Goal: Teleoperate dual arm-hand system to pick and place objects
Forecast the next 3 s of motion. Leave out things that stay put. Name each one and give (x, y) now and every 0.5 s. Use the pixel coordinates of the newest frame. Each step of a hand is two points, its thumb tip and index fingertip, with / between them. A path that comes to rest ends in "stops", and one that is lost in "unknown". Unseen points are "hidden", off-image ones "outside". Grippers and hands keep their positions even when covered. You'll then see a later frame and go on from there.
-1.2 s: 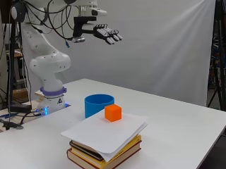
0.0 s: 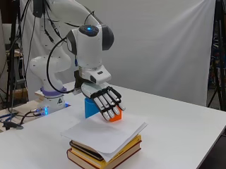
orange cube: (113, 113) (114, 97) (115, 81) (114, 72) (106, 92) (97, 109) (97, 109)
five-fingered robot hand: (112, 104)/(124, 109) (111, 90)/(123, 94) (111, 77)/(122, 79) (109, 71)/(120, 71) (104, 88)/(115, 89) (109, 83)/(123, 85) (118, 49)/(133, 51)

